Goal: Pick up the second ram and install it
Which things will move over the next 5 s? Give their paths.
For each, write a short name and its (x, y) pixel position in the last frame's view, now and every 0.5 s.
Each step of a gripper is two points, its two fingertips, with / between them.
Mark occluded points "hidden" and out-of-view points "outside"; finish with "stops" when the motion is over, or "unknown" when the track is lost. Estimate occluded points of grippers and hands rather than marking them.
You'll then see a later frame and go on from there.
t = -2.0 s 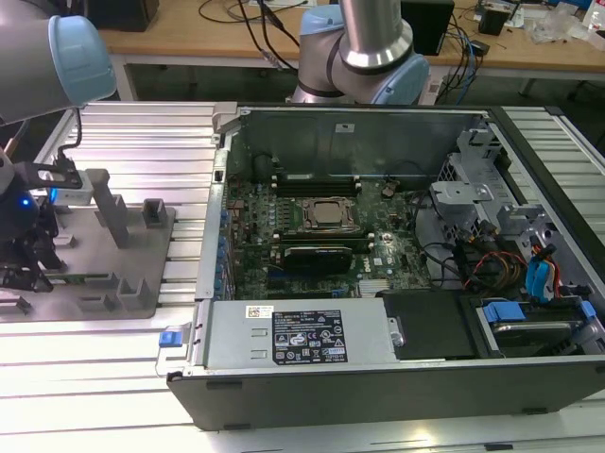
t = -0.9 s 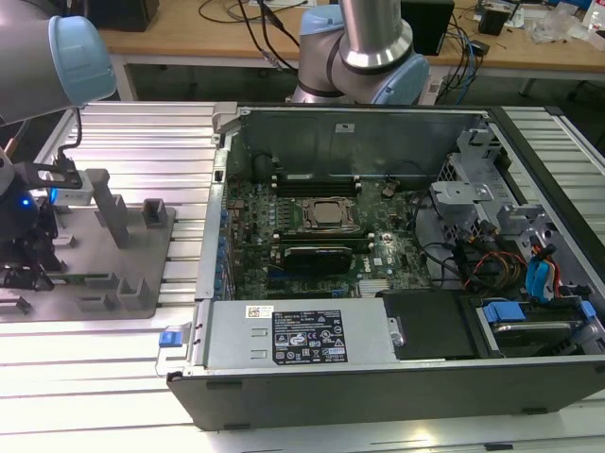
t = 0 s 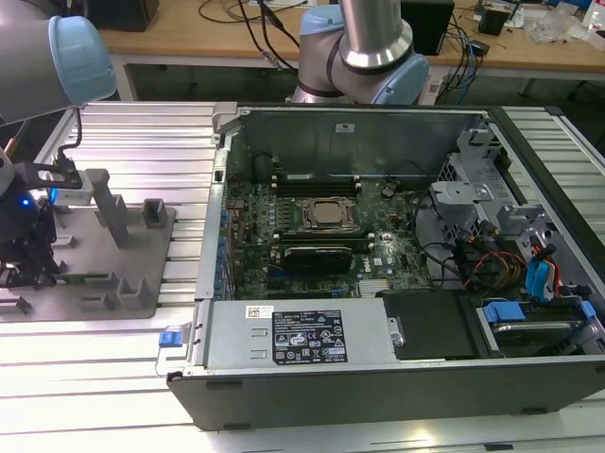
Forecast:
green RAM stick: (59, 280) (59, 280) (59, 280) (59, 280) (59, 280) (59, 280) (57, 279) (55, 276) (52, 273) (49, 268) (45, 262)
gripper: (48, 289)/(46, 297) (48, 289)/(45, 297) (48, 289)/(45, 297) (47, 292)/(46, 294) (47, 291)/(46, 294) (47, 292)/(47, 292) (46, 292)/(46, 292) (44, 290)/(44, 290) (42, 286)/(42, 286) (38, 282)/(38, 282) (32, 275)/(32, 275)

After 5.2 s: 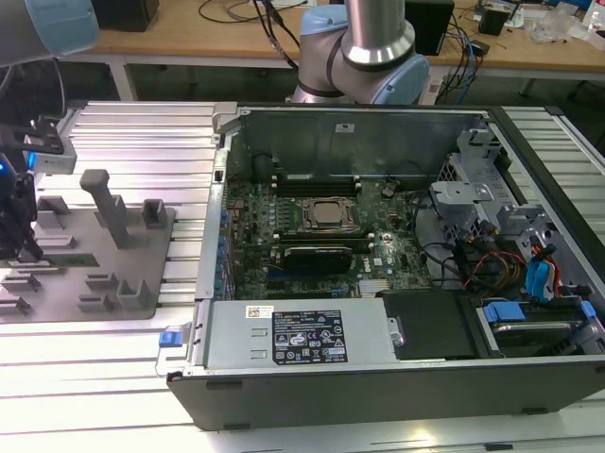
green RAM stick: (43, 260) (40, 255) (37, 250) (33, 245) (29, 240) (25, 232) (21, 222) (17, 212) (15, 203) (13, 190) (11, 177)
gripper: (31, 272)/(31, 272) (27, 267)/(27, 267) (23, 263)/(23, 263) (20, 259)/(20, 259) (17, 254)/(17, 254) (12, 248)/(12, 248) (3, 237)/(3, 237) outside outside outside outside

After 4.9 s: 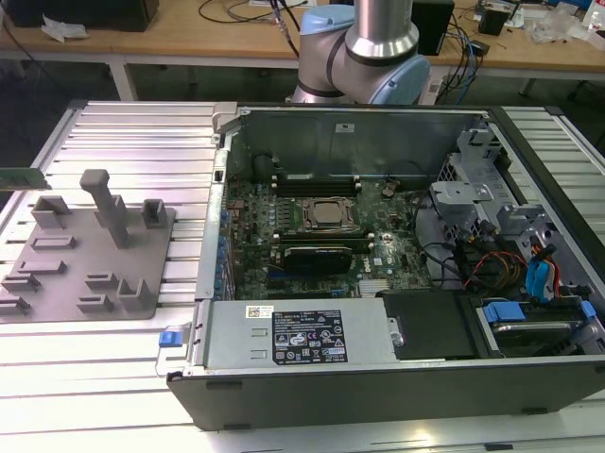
green RAM stick: (11, 178) (10, 172) (10, 166) (9, 160) (8, 153) (8, 151) (10, 151) (11, 150) stops

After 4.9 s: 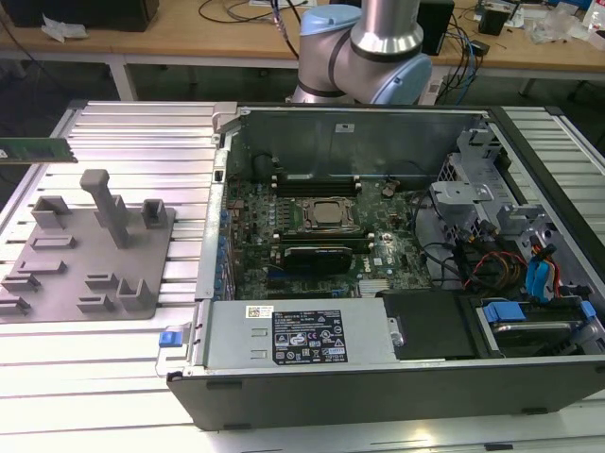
green RAM stick: (15, 150) (19, 150) (28, 150) (45, 150) (62, 150) (78, 150) (95, 150) (114, 150) (130, 150) (143, 150) (161, 150)
gripper: outside (3, 164)/(3, 164) (14, 164)/(14, 164) (29, 164)/(29, 164) (46, 164)/(46, 164) (68, 164)/(68, 164) (86, 164)/(86, 164) (106, 164)/(106, 164) (122, 164)/(122, 164) (136, 164)/(136, 164) (149, 164)/(149, 164)

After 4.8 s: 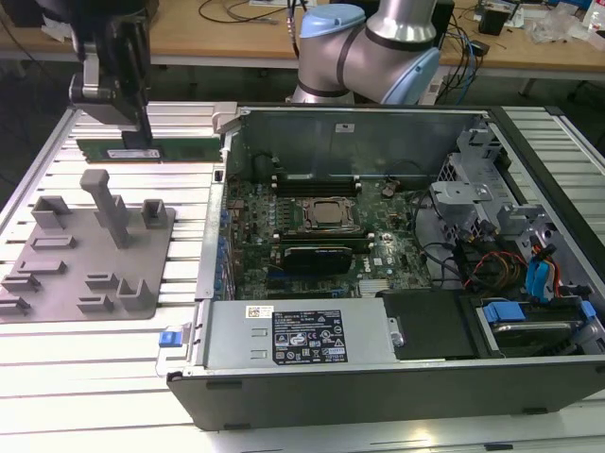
green RAM stick: (151, 150) (175, 150) (199, 151) (222, 151) (248, 154) (275, 157) (302, 160) (330, 163) (362, 169) (382, 173) (386, 177)
gripper: (144, 164)/(144, 164) (164, 163)/(164, 163) (183, 163)/(183, 163) (213, 163)/(213, 163) (237, 164)/(237, 164) (272, 166)/(272, 166) (300, 171)/(300, 171) (319, 174)/(319, 174) (351, 178)/(351, 178) (377, 183)/(377, 183) (378, 186)/(378, 186)

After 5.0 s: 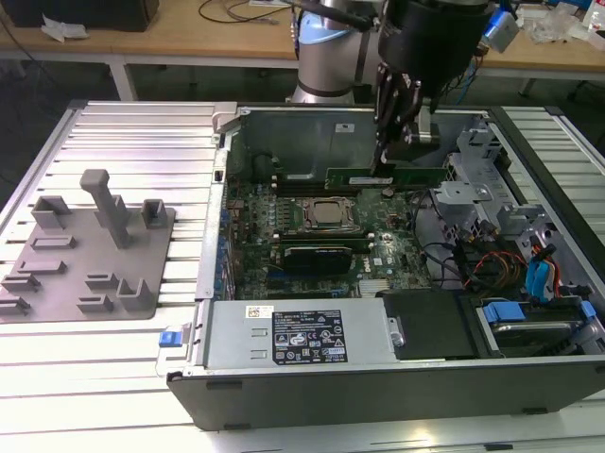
green RAM stick: (386, 177) (371, 183) (362, 186) (358, 189) (358, 189) (357, 190) (354, 193) (347, 193) (343, 195) stops
gripper: (378, 186)/(378, 186) (361, 193)/(361, 193) (353, 195)/(353, 195) (350, 198)/(350, 198) (349, 198)/(349, 198) (348, 200)/(348, 200) (346, 202)/(346, 202) (339, 202)/(339, 202) (333, 204)/(333, 204) stops

